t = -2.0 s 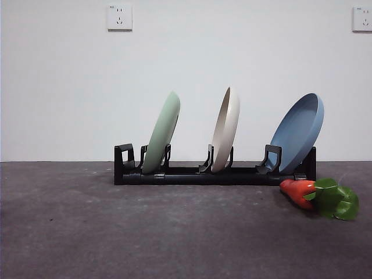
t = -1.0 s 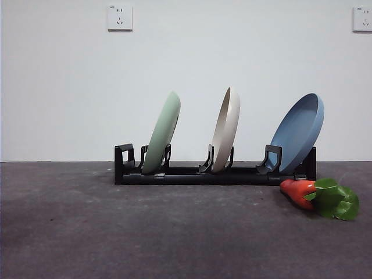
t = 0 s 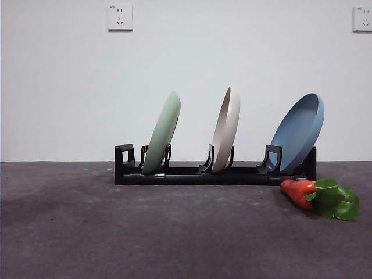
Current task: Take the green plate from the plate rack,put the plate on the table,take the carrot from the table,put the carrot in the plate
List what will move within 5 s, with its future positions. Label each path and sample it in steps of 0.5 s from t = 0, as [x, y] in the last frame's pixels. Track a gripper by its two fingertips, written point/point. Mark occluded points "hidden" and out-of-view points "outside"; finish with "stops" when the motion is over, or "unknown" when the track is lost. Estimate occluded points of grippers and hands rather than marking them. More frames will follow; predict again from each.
green plate: [162, 132] [162, 132] [162, 132] [162, 132] [162, 132] [162, 131] [162, 129] [160, 82] [137, 32] [153, 37] [172, 134]
left gripper: outside [104, 7]/[132, 1] [143, 58]/[175, 39] [151, 100]/[184, 89] [157, 118]/[182, 111] [168, 112]/[176, 112] [170, 100]/[174, 101] [165, 46]/[169, 47] outside [177, 24]/[182, 31] [185, 134]/[189, 141]

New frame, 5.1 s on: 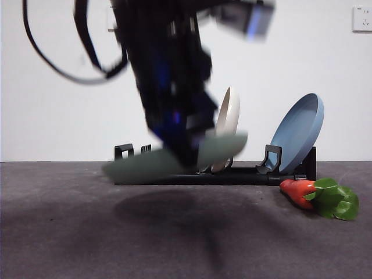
green plate: [175, 158] [182, 198] [183, 203] stops
orange carrot with green leaves: [320, 198] [320, 198] [320, 198] [320, 198] [320, 198] [314, 191] [268, 162] [209, 181] [206, 196] stops
left gripper: [187, 163]/[191, 170] [193, 209]/[200, 225] [191, 214]/[202, 242] outside outside outside outside outside outside outside outside
right gripper: outside outside outside [317, 89]/[360, 102] [281, 192]/[332, 190] [288, 187]/[311, 181] [242, 154]/[262, 151] [184, 176]/[209, 171] [198, 114]/[249, 135] outside outside

